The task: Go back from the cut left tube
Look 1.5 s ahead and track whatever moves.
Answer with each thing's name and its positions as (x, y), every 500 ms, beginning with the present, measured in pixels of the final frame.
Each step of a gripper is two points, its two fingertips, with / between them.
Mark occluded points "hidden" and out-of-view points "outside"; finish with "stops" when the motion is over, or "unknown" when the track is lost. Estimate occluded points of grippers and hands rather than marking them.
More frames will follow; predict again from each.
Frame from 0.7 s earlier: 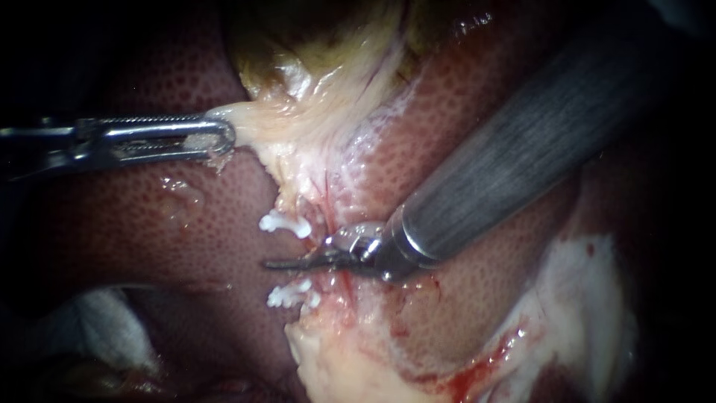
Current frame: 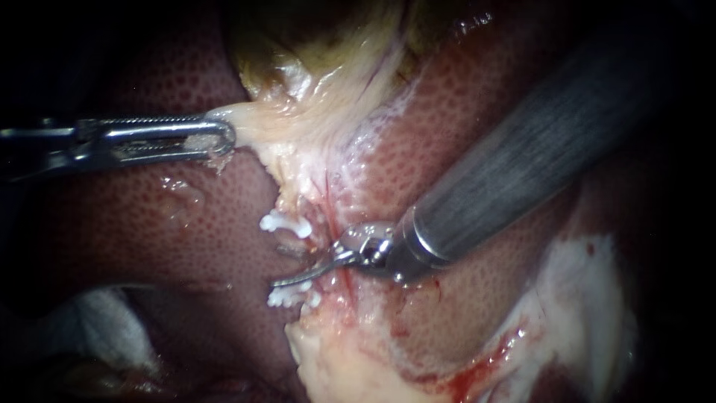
left gripper: (230, 127)/(234, 139) (230, 127)/(234, 139) (254, 141)/(258, 153) (277, 155)/(282, 168)
right gripper: (270, 283)/(272, 285) (282, 303)/(284, 307) (348, 262)/(351, 286) (413, 220)/(418, 265)

